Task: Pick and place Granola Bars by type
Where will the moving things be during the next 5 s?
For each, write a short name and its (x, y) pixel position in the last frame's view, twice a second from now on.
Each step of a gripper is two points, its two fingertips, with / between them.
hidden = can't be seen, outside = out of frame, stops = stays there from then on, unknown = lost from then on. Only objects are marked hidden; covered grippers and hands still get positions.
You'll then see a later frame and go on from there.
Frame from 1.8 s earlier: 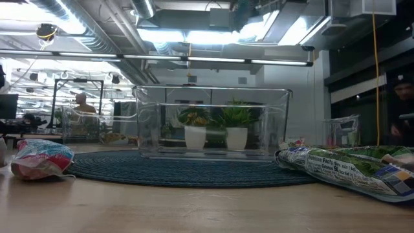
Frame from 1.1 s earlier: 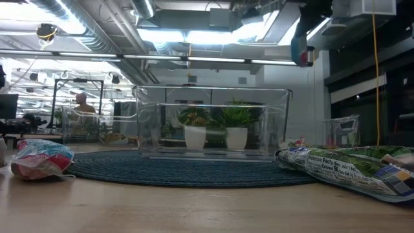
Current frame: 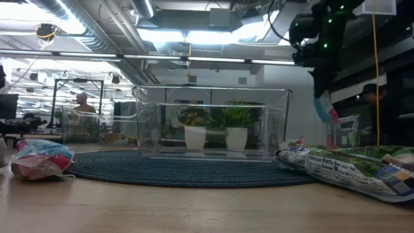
blue and pink granola bar: (326, 108) (327, 128) (316, 135) (305, 142) stops
blue and pink granola bar: (42, 160) (42, 160) (42, 160) (42, 160) (42, 160) (42, 160) (42, 160) (42, 160) (42, 160) (39, 160) (30, 155)
clear plastic bin: (213, 123) (213, 123) (213, 123) (213, 123) (213, 123) (213, 123) (213, 123) (213, 123) (213, 123) (213, 123) (200, 122)
round blue placemat: (206, 168) (206, 168) (206, 168) (206, 168) (206, 168) (206, 168) (206, 168) (206, 168) (206, 168) (204, 168) (185, 170)
robot's left gripper: outside outside outside outside outside (155, 17)/(153, 10) (96, 53)/(89, 46) (63, 87)/(44, 79) (74, 122)/(30, 114) (73, 149)/(24, 150) (59, 161)/(27, 163)
robot's right gripper: (316, 95)/(318, 95) (316, 115)/(317, 115) (307, 127)/(308, 127) (302, 127)/(306, 126) (293, 110)/(297, 109) (274, 26)/(271, 32) (276, 9)/(271, 15) stops

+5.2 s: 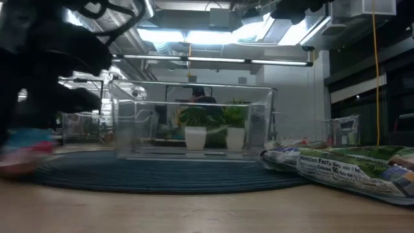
blue and pink granola bar: (26, 152) (70, 27) (137, 1) hidden hidden (160, 1) hidden hidden hidden hidden hidden
robot's left gripper: (20, 160)/outside (61, 55)/(58, 53) outside outside outside outside outside outside outside outside outside
robot's right gripper: (275, 7)/(270, 14) (276, 8)/(271, 15) (275, 9)/(271, 16) (277, 10)/(272, 18) (277, 11)/(272, 18) (277, 11)/(272, 18) outside outside outside outside outside

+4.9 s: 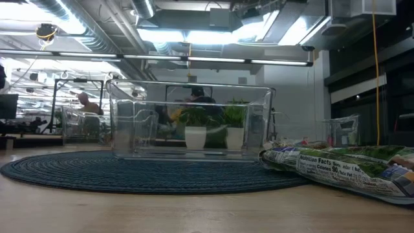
blue and pink granola bar: hidden hidden hidden hidden hidden (250, 15) (272, 52) (294, 90) (307, 119) (308, 126) (309, 128)
robot's right gripper: outside outside outside outside outside outside (295, 44)/(297, 44) (310, 86)/(311, 85) (304, 108)/(306, 108) (303, 113)/(305, 113) (302, 112)/(306, 111)

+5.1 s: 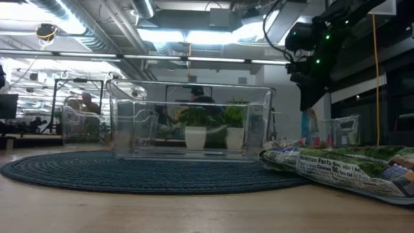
blue and pink granola bar: (310, 128) (308, 133) (306, 138) stops
robot's right gripper: (302, 109)/(305, 108) (290, 70)/(293, 71) (275, 34)/(275, 36) outside/(265, 1) outside/(265, 2) (266, 1)/(265, 3) (267, 1)/(265, 4) (267, 1)/(265, 4) (267, 1)/(265, 4) (268, 6)/(266, 9) (269, 9)/(267, 12)

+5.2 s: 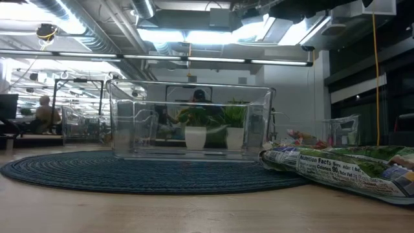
blue and orange granola bar: hidden hidden hidden hidden hidden (167, 2) (176, 35) (180, 94) (183, 127) (184, 136) (186, 144)
robot's left gripper: outside outside outside outside outside outside (193, 28)/(193, 28) (203, 89)/(203, 88) (202, 131)/(202, 131) (209, 118)/(208, 114) (208, 69)/(206, 69)
robot's right gripper: (269, 9)/(267, 13) (269, 9)/(267, 13) (269, 10)/(267, 13) (269, 11)/(268, 14) (270, 11)/(268, 14) (270, 11)/(268, 15) (270, 11)/(268, 15) (270, 12)/(268, 15) (272, 17)/(270, 20) stops

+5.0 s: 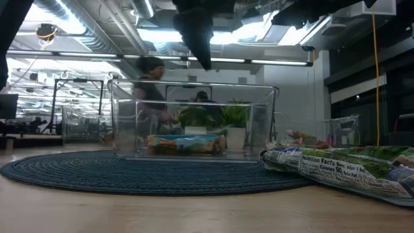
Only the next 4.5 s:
tan granola bar: hidden hidden hidden hidden hidden hidden hidden (312, 145) (312, 116) (313, 79)
robot's left gripper: (208, 69)/(206, 69) (205, 27)/(208, 26) outside outside stops
robot's right gripper: (272, 17)/(270, 21) (282, 22)/(277, 25) (339, 21)/(310, 39) (358, 76)/(320, 87) (338, 110)/(302, 116) (342, 144)/(305, 146) (337, 158)/(306, 158) (328, 159)/(323, 159) (355, 128)/(352, 128) (333, 89)/(332, 90)

